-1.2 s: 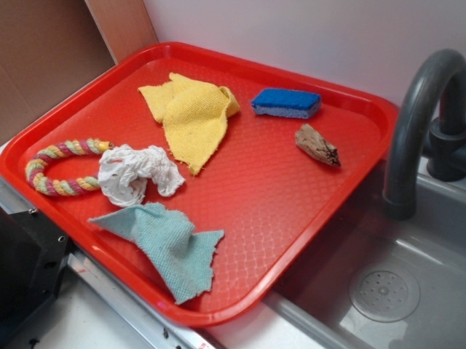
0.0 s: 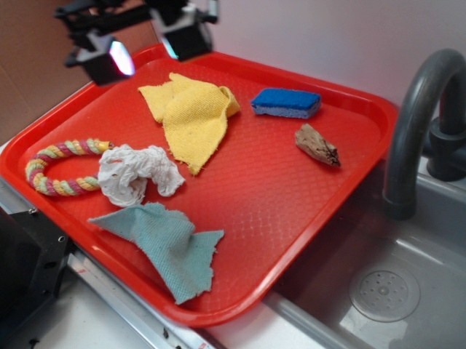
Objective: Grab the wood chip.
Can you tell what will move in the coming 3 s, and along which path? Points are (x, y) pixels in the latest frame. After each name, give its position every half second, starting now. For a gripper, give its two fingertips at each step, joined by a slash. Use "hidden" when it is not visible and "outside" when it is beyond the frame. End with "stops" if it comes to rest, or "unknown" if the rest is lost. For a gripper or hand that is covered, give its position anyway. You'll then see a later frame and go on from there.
brown wood chip: (317, 145) (324, 144) (331, 144) (338, 143) (283, 115) (213, 79) (170, 58)
robot's right gripper: (124, 79)/(187, 57) (238, 114)/(300, 92) (294, 149)/(352, 128) (319, 164)/(364, 149) (316, 164)/(344, 156) (223, 103)/(253, 97) (158, 50)/(181, 41)

